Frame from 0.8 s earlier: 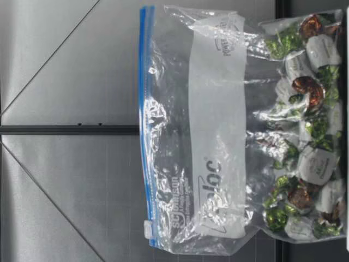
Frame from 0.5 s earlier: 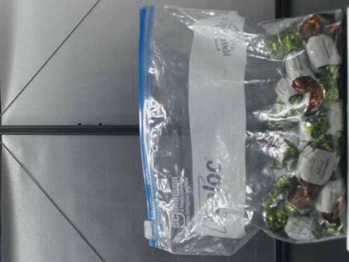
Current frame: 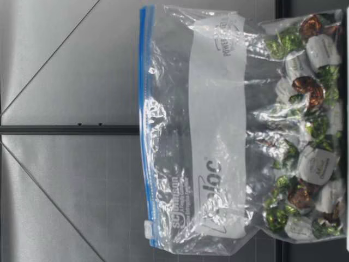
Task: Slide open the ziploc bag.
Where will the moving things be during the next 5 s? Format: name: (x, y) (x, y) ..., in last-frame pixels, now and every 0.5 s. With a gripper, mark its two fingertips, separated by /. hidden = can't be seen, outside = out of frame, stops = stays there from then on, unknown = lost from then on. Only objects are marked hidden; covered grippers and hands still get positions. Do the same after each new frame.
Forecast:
left gripper: outside outside (24, 139)/(40, 135) (52, 174)/(67, 168) (95, 222)/(108, 213) (124, 227)/(132, 220) (133, 220)/(136, 216) (136, 164)/(140, 160) (137, 50)/(141, 47) (148, 19)/(152, 15) (148, 17)/(153, 13)
right gripper: outside outside (166, 234)/(161, 233) (161, 232)/(157, 230) (154, 229)/(150, 227) (155, 229)/(150, 226) (157, 229)/(152, 227) (160, 232)/(156, 230) (170, 238)/(166, 236) (175, 241)/(171, 238) (174, 240)/(170, 237)

